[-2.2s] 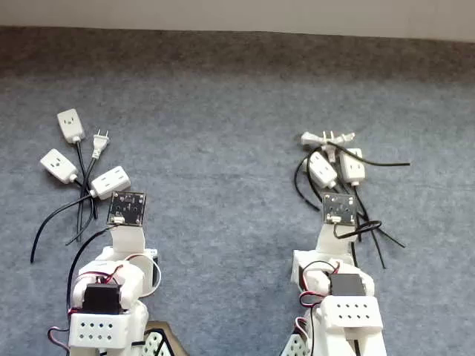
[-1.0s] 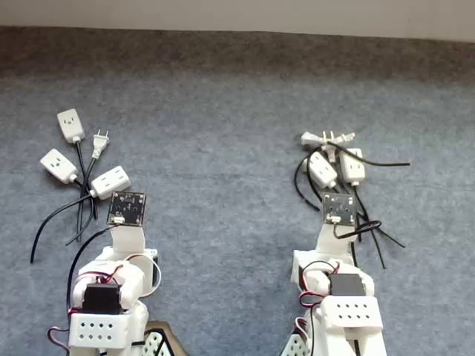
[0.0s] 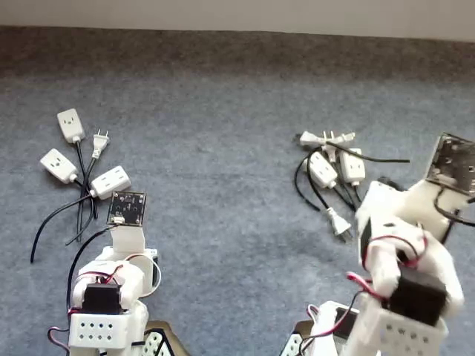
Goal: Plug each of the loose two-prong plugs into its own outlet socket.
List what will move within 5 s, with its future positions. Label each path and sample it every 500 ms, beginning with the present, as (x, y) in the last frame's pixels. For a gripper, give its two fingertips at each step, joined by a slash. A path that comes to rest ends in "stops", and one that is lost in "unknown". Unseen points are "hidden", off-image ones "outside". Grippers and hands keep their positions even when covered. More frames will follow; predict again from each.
right gripper: (379, 179)/(384, 180) (410, 165)/(419, 171) (375, 160)/(391, 165) (351, 158)/(372, 163) (341, 157)/(364, 162) (335, 154)/(359, 159) (341, 159)/(364, 163) (341, 160)/(364, 165) (336, 159)/(358, 165) (336, 160)/(357, 165) (347, 151)/(368, 157)

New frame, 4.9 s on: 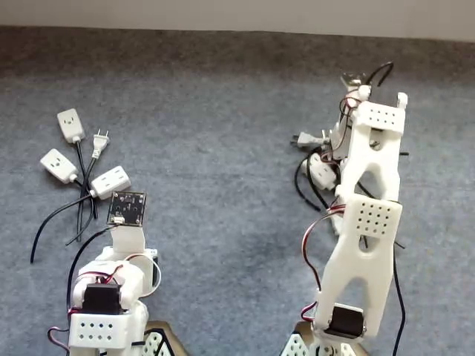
white outlet socket with black cord: hidden hidden (375, 141) (309, 180) (288, 205) (272, 212) (284, 210) stops
white two-prong plug with black cord: (307, 139) (337, 142) stops
right gripper: (337, 159)/(358, 165) (387, 117)/(408, 125) (365, 134)/(387, 143) (298, 175)/(320, 184) (278, 201)/(299, 210) (262, 208)/(282, 216) (275, 205)/(295, 214) (273, 204)/(298, 214) (287, 195)/(313, 205) (358, 185)/(377, 196) (403, 220)/(414, 230)

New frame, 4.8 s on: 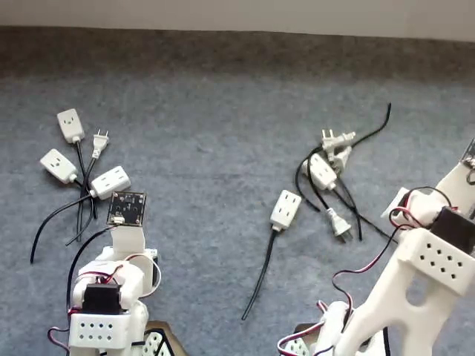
left gripper: (137, 261)/(142, 261) (137, 261)/(142, 261) (137, 261)/(142, 261) (137, 261)/(142, 261) (137, 261)/(142, 261) (136, 243)/(142, 243) (92, 174)/(98, 174) (69, 130)/(75, 132) (82, 142)/(95, 148) (91, 140)/(109, 148) (80, 134)/(97, 142)
right gripper: (401, 210)/(414, 221) (405, 234)/(414, 242) (407, 251)/(412, 257) (403, 256)/(407, 261) (384, 277)/(387, 282) (377, 289)/(380, 294) stops

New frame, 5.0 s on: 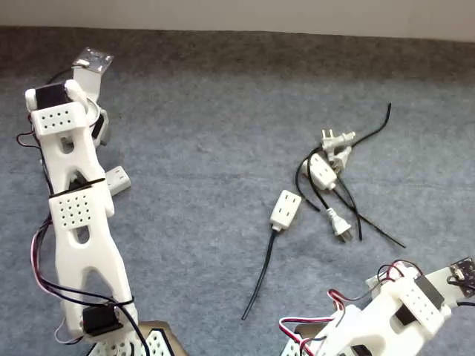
left gripper: (80, 134)/(97, 142) (78, 140)/(93, 147) (80, 144)/(93, 150) (91, 142)/(107, 147) (91, 137)/(109, 143) (86, 134)/(106, 139) (79, 133)/(99, 138) (83, 136)/(103, 140) (97, 139)/(117, 144) (105, 139)/(125, 145) (105, 140)/(124, 146)

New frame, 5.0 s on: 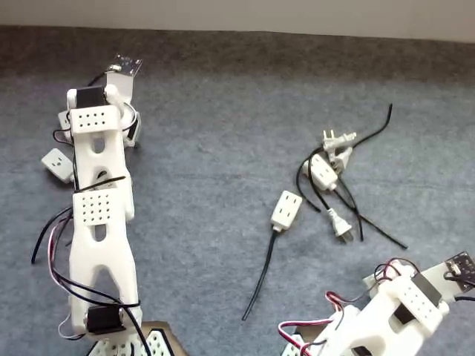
white two-prong plug with black cord: hidden hidden hidden hidden hidden hidden (196, 168) (211, 182) (231, 200) (238, 198) (245, 196)
left gripper: (105, 140)/(124, 146) (105, 142)/(121, 149) (107, 144)/(119, 150) (104, 142)/(113, 149) (82, 122)/(92, 127) (117, 107)/(127, 113) (178, 150)/(191, 159) (207, 175)/(221, 183) (226, 192)/(242, 199) (232, 192)/(248, 199) (238, 193)/(255, 200)
right gripper: (374, 286)/(377, 291) (374, 286)/(377, 291) (374, 286)/(377, 291) (374, 286)/(377, 291) (374, 286)/(377, 291) (374, 286)/(377, 291) (374, 286)/(377, 291) (367, 270)/(371, 274) (358, 250)/(364, 253) (329, 231)/(335, 231) (300, 213)/(306, 210)

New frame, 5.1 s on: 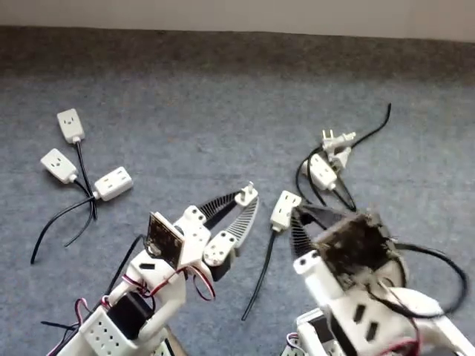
white two-prong plug with black cord: (246, 196) (266, 220) (266, 220) hidden hidden hidden (259, 198) (260, 203) (260, 208) (262, 208) (249, 203)
left gripper: (239, 193)/(256, 200) (261, 213)/(274, 225) (261, 214)/(274, 225) (260, 213)/(273, 224) (258, 207)/(270, 216) (255, 200)/(267, 209) (254, 196)/(265, 203) (256, 199)/(267, 208) (258, 203)/(268, 212) (259, 202)/(269, 211) (246, 196)/(258, 204)
right gripper: (294, 209)/(300, 205) (263, 210)/(268, 207) (249, 209)/(254, 206) (252, 196)/(257, 193) (268, 182)/(273, 180) (284, 169)/(289, 166) (295, 159)/(300, 157) (286, 164)/(292, 162) (278, 170)/(283, 168) (286, 175)/(291, 174) (334, 199)/(339, 198)

